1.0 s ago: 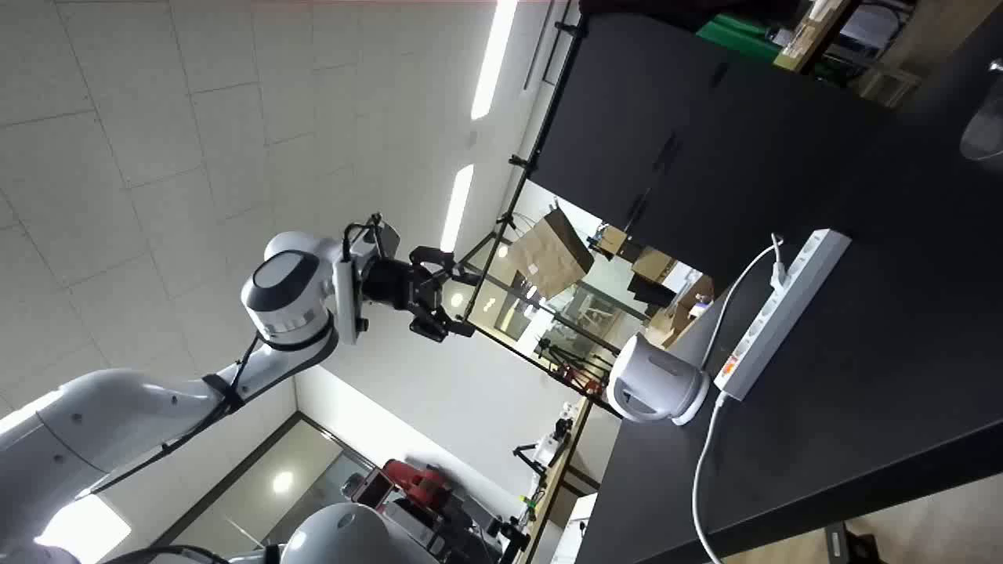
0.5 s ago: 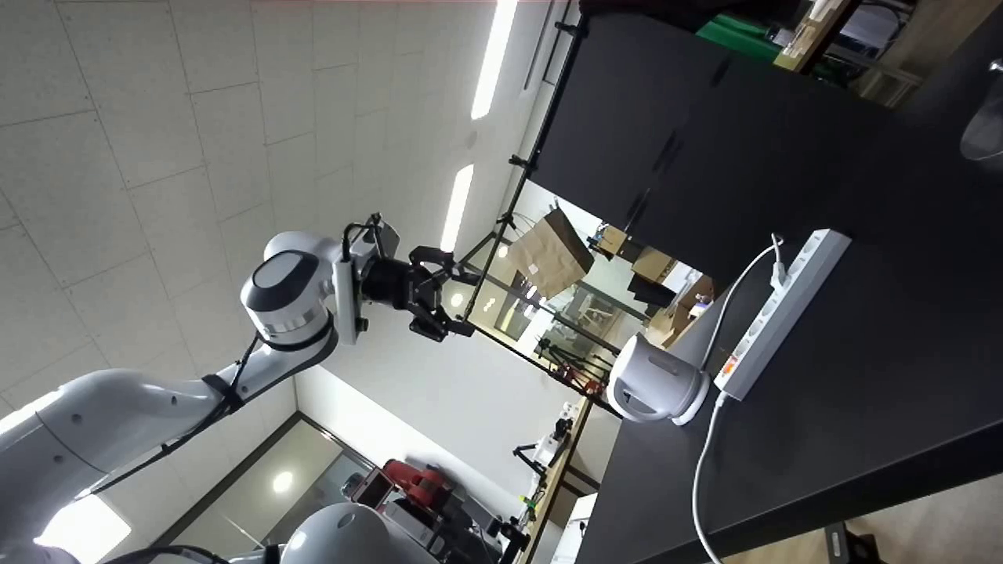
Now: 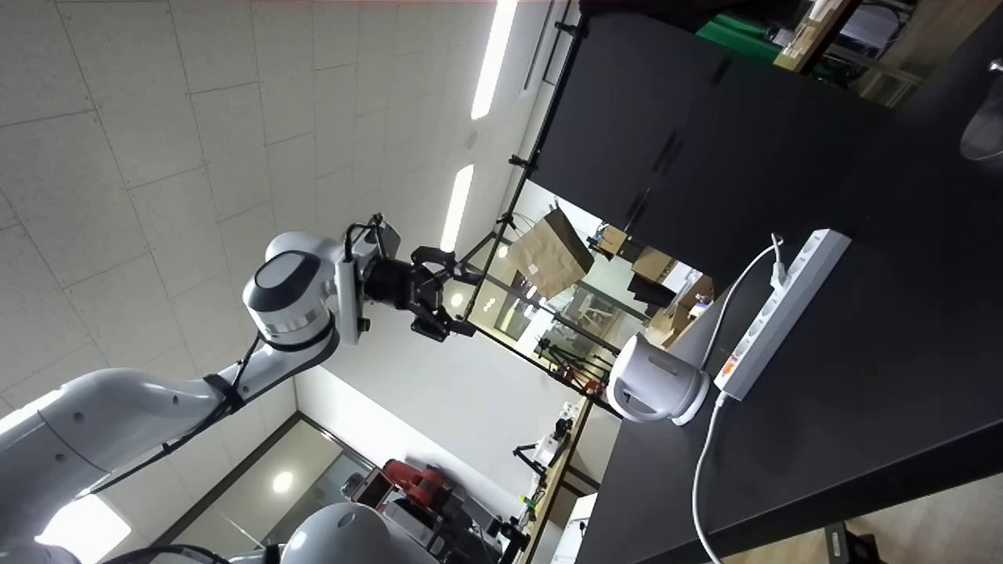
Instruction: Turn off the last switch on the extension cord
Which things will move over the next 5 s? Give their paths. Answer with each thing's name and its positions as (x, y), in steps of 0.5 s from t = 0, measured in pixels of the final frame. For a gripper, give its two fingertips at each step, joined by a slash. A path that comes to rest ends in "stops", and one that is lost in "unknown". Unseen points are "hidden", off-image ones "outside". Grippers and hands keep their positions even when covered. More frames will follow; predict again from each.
gripper: (479, 280)/(474, 328) (541, 281)/(532, 327) (618, 304)/(602, 347) (617, 299)/(601, 342) (622, 297)/(610, 335) (656, 313)/(650, 327) (675, 344)/(675, 344) (690, 348)/(690, 348) (700, 351)/(700, 352) (712, 359)/(712, 359) (720, 358)/(720, 358)

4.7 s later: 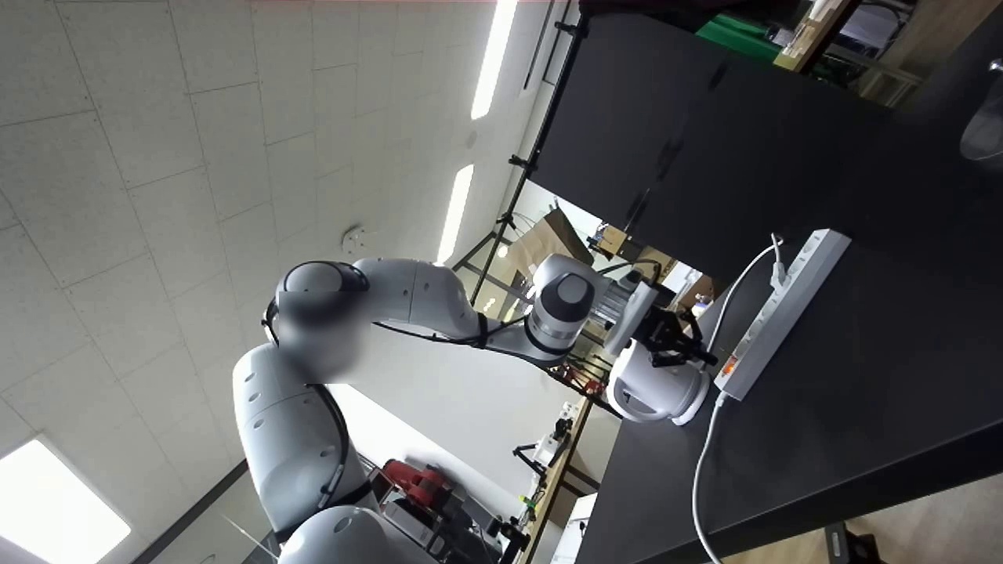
gripper: (717, 360)/(717, 361) (722, 358)/(722, 359) (726, 361)/(726, 362) (726, 364)/(726, 364) (729, 366)/(729, 366) (730, 366)/(730, 366) (730, 366)/(730, 366) (731, 365)/(731, 365) (731, 364)/(731, 365) (722, 360)/(722, 360) (681, 337)/(680, 340)

